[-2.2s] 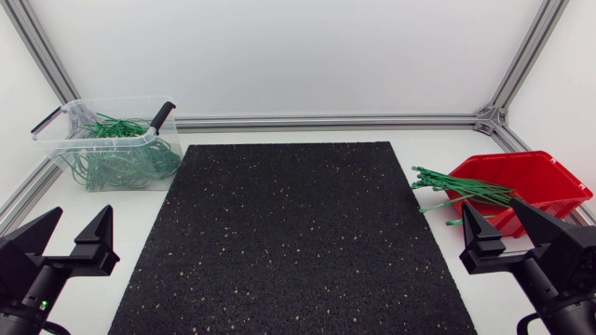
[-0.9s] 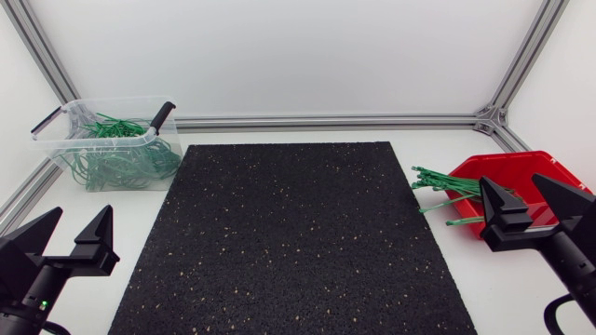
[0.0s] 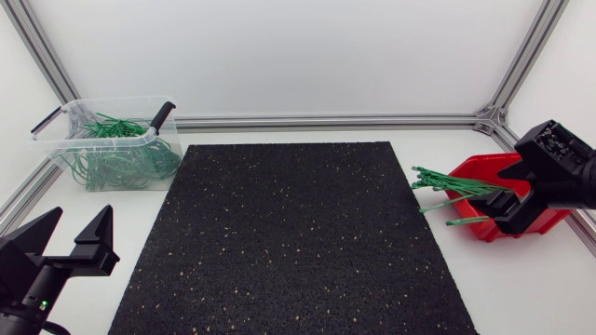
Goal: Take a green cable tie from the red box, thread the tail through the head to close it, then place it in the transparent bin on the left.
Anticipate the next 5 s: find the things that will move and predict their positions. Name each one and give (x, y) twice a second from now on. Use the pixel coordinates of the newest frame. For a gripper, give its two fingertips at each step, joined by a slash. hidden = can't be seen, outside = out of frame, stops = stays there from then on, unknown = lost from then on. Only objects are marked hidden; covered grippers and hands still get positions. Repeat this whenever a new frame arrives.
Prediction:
green cable tie: (485, 217) (485, 217) (485, 217) (487, 217) (489, 218) (489, 218) (493, 221) (492, 220) (491, 219) (490, 215) (489, 199)
robot's right gripper: (464, 203)/(497, 174) (469, 230)/(484, 194) (473, 263)/(474, 223) (461, 264)/(459, 225) (461, 252)/(461, 215) (471, 245)/(472, 219) (470, 238)/(472, 220) (471, 230)/(471, 220) (469, 226)/(469, 221) (471, 223)/(472, 223) (472, 195)/(472, 195)

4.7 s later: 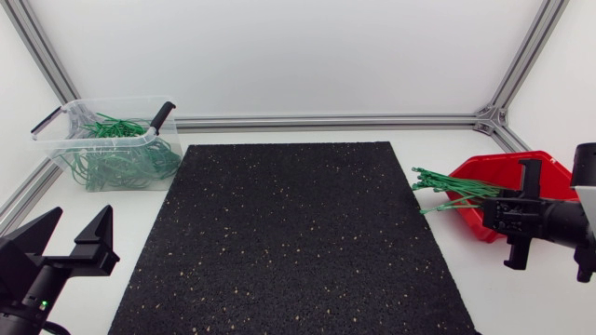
green cable tie: (490, 207) (488, 193) (453, 198) (399, 246) (350, 263) (316, 254) (300, 248) (296, 245) (292, 244) stops
robot's left gripper: (63, 209)/(116, 207) (63, 209)/(116, 207) (62, 208)/(116, 206) (75, 201)/(122, 196) (98, 173)/(144, 178) (181, 155)/(203, 168) (241, 158)/(248, 173) (270, 163)/(276, 178) (283, 164)/(286, 172) (286, 165)/(288, 169) (286, 165)/(287, 167)
robot's right gripper: (479, 208)/(479, 207) (463, 176)/(463, 176) (421, 175)/(421, 175) (361, 222)/(361, 222) (311, 225)/(311, 225) (286, 204)/(286, 204) (273, 196)/(273, 196) (276, 182)/(276, 182) stops

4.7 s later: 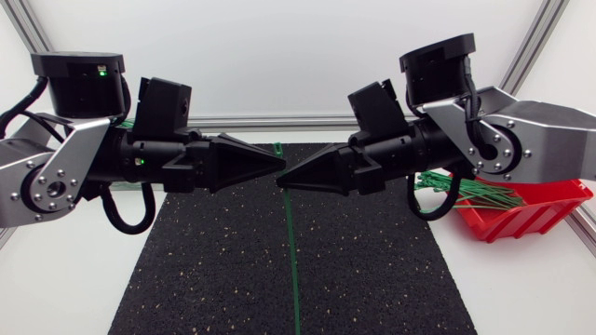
green cable tie: (292, 245) (289, 245) (286, 245) (270, 241) (249, 226) (233, 218) (225, 214) (222, 215) (223, 222) (226, 229) (229, 231)
robot's left gripper: (286, 165)/(287, 168) (286, 165)/(287, 167) (286, 165)/(286, 165) (287, 167)/(287, 167) (254, 148)/(254, 148) (239, 127)/(239, 127) (233, 122)/(233, 122) (230, 124)/(230, 124) (233, 135)/(233, 134) (242, 137)/(242, 137) (246, 139)/(246, 139)
robot's right gripper: (274, 183)/(274, 183) (275, 184)/(275, 184) (271, 186)/(271, 186) (266, 188)/(266, 188) (283, 221)/(291, 194) (321, 256)/(319, 207) (312, 217)/(308, 166) (290, 202)/(271, 153) (252, 253)/(219, 224) (233, 291)/(205, 277) (222, 303)/(206, 297)

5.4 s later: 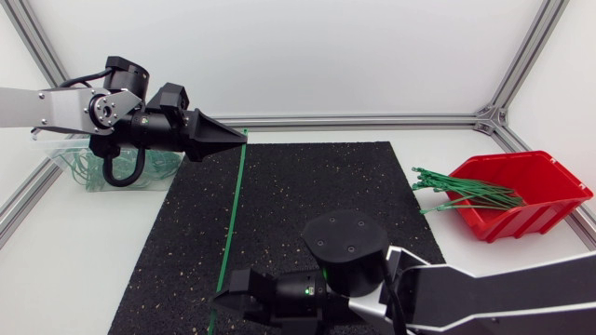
green cable tie: (231, 232) (238, 233) (244, 241) (251, 254) (258, 267) (262, 266) (265, 256) (268, 246) (271, 238) (274, 232) (273, 231)
robot's left gripper: (248, 143)/(248, 143) (248, 144)/(248, 144) (243, 154)/(243, 154) (257, 160)/(257, 160) (264, 173)/(264, 173) (258, 176)/(258, 176) (249, 171)/(249, 171) (251, 174)/(251, 174) (254, 175)/(255, 175) (252, 173)/(252, 173) (251, 171)/(251, 171)
robot's right gripper: (214, 305)/(207, 302) (217, 303)/(216, 303) (229, 284)/(229, 284) (237, 293)/(237, 293) outside outside (204, 306)/(204, 306) (232, 231)/(232, 231) (250, 199)/(250, 199) stops

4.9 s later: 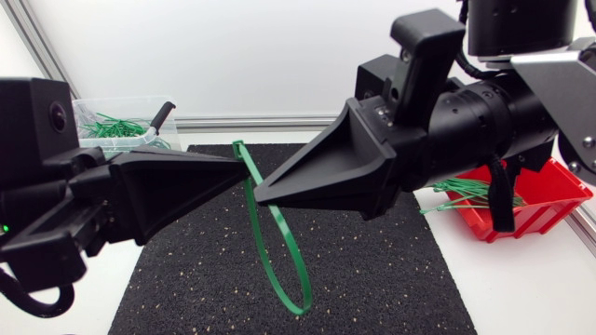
green cable tie: (273, 231) (273, 232) (273, 233) (274, 234) (274, 234) (274, 237) (275, 239) (279, 248) (282, 250) (274, 246) (267, 241)
robot's left gripper: (251, 171)/(251, 171) (252, 172)/(252, 172) (252, 172)/(252, 172) (254, 174)/(254, 174) (253, 173)/(253, 173) (260, 180)/(261, 180) (259, 190)/(259, 190) (267, 203)/(267, 204) (265, 203)/(265, 203) (254, 195)/(254, 195) (251, 198)/(251, 198)
robot's right gripper: (249, 198)/(249, 198) (247, 199)/(247, 199) (246, 201)/(246, 201) (246, 200)/(246, 200) (250, 196)/(250, 196) (248, 199)/(248, 199) (245, 203)/(245, 203) (247, 213)/(247, 213) (253, 189)/(263, 213) (262, 131)/(271, 166) (243, 143)/(251, 168)

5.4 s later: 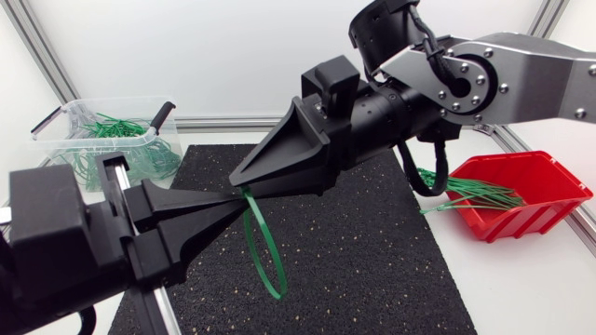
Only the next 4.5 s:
green cable tie: (261, 237) (260, 237) (260, 239) (260, 240) (259, 237) (248, 225) (198, 186) (149, 148) (117, 128) (116, 131)
robot's left gripper: (251, 202)/(251, 202) (251, 202)/(251, 202) (249, 201)/(249, 202) (250, 206)/(250, 207) (259, 221)/(259, 221) (238, 192)/(238, 192) (142, 100)/(142, 100) (88, 63)/(88, 63) (106, 123)/(137, 123) (90, 143)/(135, 143)
robot's right gripper: (224, 183)/(234, 197) (229, 184)/(235, 193) (228, 180)/(233, 188) (229, 182)/(231, 186) (227, 180)/(227, 180) (239, 162)/(250, 172) (276, 171)/(308, 170) (299, 169)/(334, 160) (328, 176)/(365, 162) (407, 174)/(448, 164)

